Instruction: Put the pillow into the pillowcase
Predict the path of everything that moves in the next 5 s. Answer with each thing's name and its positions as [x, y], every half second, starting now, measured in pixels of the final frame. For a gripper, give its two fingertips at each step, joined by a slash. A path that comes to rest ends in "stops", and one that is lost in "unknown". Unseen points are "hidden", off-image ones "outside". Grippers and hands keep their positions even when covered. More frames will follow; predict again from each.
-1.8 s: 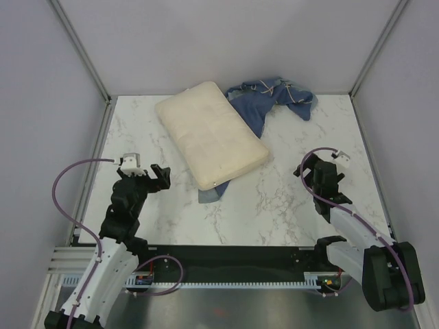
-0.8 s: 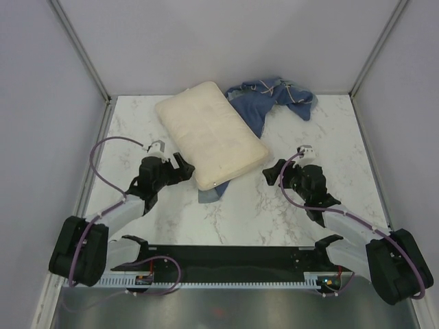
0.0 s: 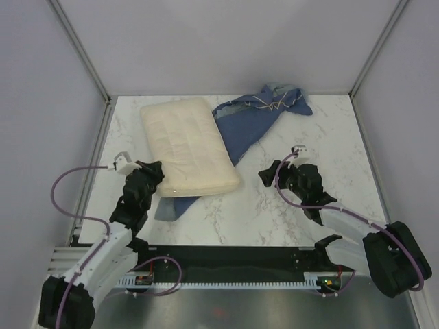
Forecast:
cream pillow: [188, 149] [176, 154] [176, 154] [191, 154] [229, 158] [263, 165] [263, 165] [258, 164] [216, 170] [176, 177] [165, 180]
blue and grey pillowcase: [233, 140] [223, 140] [223, 140] [232, 146] [259, 162] [292, 180] [294, 180] [291, 178] [283, 171] [281, 168] [289, 177]
robot's left gripper: [158, 162]/[158, 162] [143, 175]/[158, 162] [148, 174]/[164, 163] [154, 175]/[170, 166] [159, 176]/[175, 168] [185, 170]/[204, 169] [212, 144]/[230, 142] [233, 141]/[233, 141] [151, 151]/[151, 151] [134, 175]/[134, 175] [123, 187]/[124, 184]
robot's right gripper: [259, 173]/[275, 172] [250, 166]/[268, 165] [229, 127]/[245, 131] [228, 136]/[228, 136] [289, 133]/[289, 133] [292, 157]/[292, 157] [293, 161]/[293, 161] [294, 161]/[294, 161] [295, 163]/[295, 163] [315, 169]/[315, 169] [346, 178]/[346, 178]

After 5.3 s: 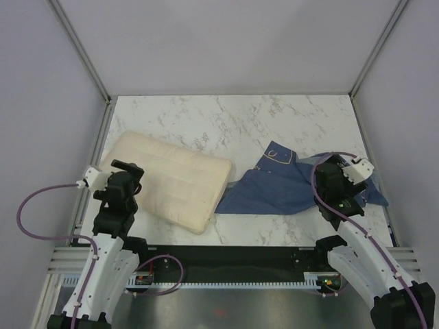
cream pillow: [163, 180] [163, 180] [160, 175] [157, 169] [155, 165] stops
blue and grey pillowcase: [295, 185] [295, 185] [296, 181] [297, 177] [297, 174] [298, 173] [303, 177] [296, 180] stops
robot's left gripper: [120, 185]/[132, 165] [171, 165]/[191, 158] [208, 173]/[225, 175] [189, 137]/[196, 135] [184, 135]/[203, 132] [185, 144]/[203, 141] [203, 160]/[220, 161] [212, 166]/[230, 168] [182, 168]/[201, 164] [187, 165]/[205, 162] [217, 176]/[234, 178]
robot's right gripper: [327, 165]/[345, 183] [302, 152]/[325, 162] [314, 155]/[338, 167] [305, 151]/[330, 159] [248, 150]/[270, 148] [258, 154]/[258, 154] [245, 205]/[256, 201] [239, 177]/[261, 171] [236, 166]/[254, 162] [249, 171]/[249, 171] [250, 178]/[250, 178]

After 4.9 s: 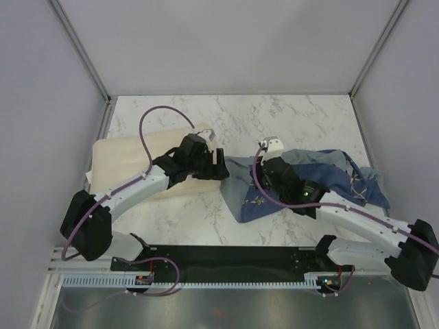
cream pillow: [155, 165] [155, 165] [155, 165] [155, 165] [155, 167] [155, 167] [155, 167] [160, 164] [197, 145] [235, 126] [297, 132]
blue and grey pillowcase: [295, 181] [296, 182] [297, 182] [296, 186] [285, 205] [276, 206] [271, 203] [265, 202] stops
robot's left gripper: [211, 173]/[228, 174] [242, 197]/[255, 205] [258, 196]/[269, 204] [247, 216]/[247, 216] [226, 263]/[226, 263] [205, 240]/[205, 240] [186, 209]/[186, 209] [184, 208]/[184, 208] [184, 209]/[184, 209] [184, 208]/[184, 208] [177, 202]/[192, 198]
robot's right gripper: [251, 172]/[251, 172] [261, 188]/[261, 188] [261, 179]/[261, 179] [277, 166]/[301, 169] [301, 159]/[323, 169] [312, 171]/[324, 179] [317, 169]/[322, 172] [232, 157]/[250, 156] [199, 161]/[199, 161] [240, 114]/[240, 114] [313, 115]/[330, 128]

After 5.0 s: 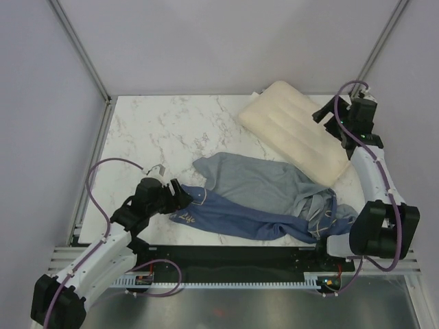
cream pillow: [298, 132] [306, 131] [312, 133] [321, 133] [322, 136] [316, 145] [316, 144] [316, 143] [319, 141] stops
blue and grey pillowcase: [262, 201] [261, 200] [260, 199] [235, 187] [207, 174] [207, 174] [207, 173] [206, 170] stops
robot's left gripper: [177, 202]/[192, 198] [176, 178]/[195, 173] [202, 176]/[216, 175] [172, 155]/[172, 155] [166, 137]/[184, 131] [211, 175]/[229, 178] [225, 192]/[235, 196] [218, 210]/[218, 210] [211, 208]/[231, 218] [217, 172]/[236, 181] [225, 178]/[225, 178]
robot's right gripper: [313, 115]/[330, 128] [256, 127]/[277, 125] [278, 133]/[278, 133] [307, 125]/[307, 125] [297, 132]/[304, 133] [268, 146]/[279, 147] [267, 164]/[268, 164] [259, 151]/[259, 151] [250, 134]/[250, 134] stops

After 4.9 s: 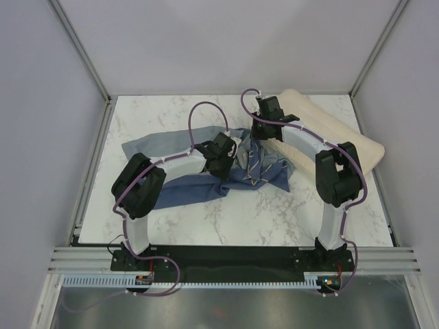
blue and grey pillowcase: [205, 165] [203, 175] [201, 183] [200, 184] [200, 184] [199, 184] [196, 181] [192, 177] [191, 167] stops
robot's left gripper: [225, 177]/[227, 178] [232, 206]/[232, 206] [226, 248]/[231, 255] [225, 217]/[239, 228] [214, 171]/[231, 172] [200, 176]/[214, 174] [193, 172]/[203, 167] [153, 174]/[162, 164] [142, 169]/[154, 158] [197, 153]/[212, 148] [223, 151]/[223, 151]
robot's right gripper: [251, 137]/[251, 137] [248, 131]/[248, 131] [248, 130]/[248, 130] [248, 112]/[262, 113] [257, 126]/[277, 125] [237, 146]/[256, 143] [245, 150]/[245, 150] [254, 138]/[254, 138] [243, 100]/[260, 101] [270, 135]/[292, 135] [291, 141]/[291, 141]

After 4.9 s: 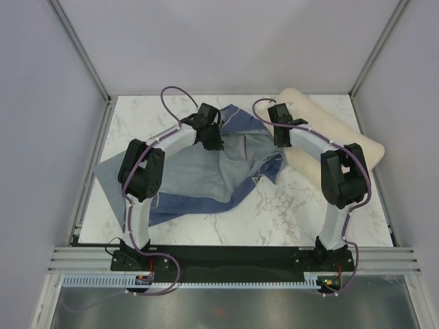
cream pillow: [320, 141] [331, 146] [322, 146] [330, 145] [327, 148] [298, 163] [297, 162] [299, 163] [318, 171] [323, 177] [328, 184]
blue and grey pillowcase: [189, 167] [202, 167] [195, 171] [190, 172] [187, 174] [186, 174] [186, 174] [186, 174] [195, 183] stops
robot's left gripper: [221, 149]/[223, 149] [210, 165]/[210, 165] [199, 166]/[199, 166] [187, 162]/[187, 162] [191, 164]/[191, 164] [197, 160]/[197, 160] [201, 162]/[201, 162] [203, 163]/[203, 163] [220, 174]/[220, 174] [216, 190]/[216, 190] [211, 189]/[211, 189]
robot's right gripper: [285, 144]/[287, 144] [299, 136]/[312, 139] [283, 138]/[304, 142] [300, 141]/[300, 141] [310, 123]/[310, 123] [273, 168]/[273, 168] [254, 135]/[277, 134] [239, 151]/[252, 148] [263, 168]/[263, 168] [273, 164]/[273, 164] [271, 187]/[271, 187]

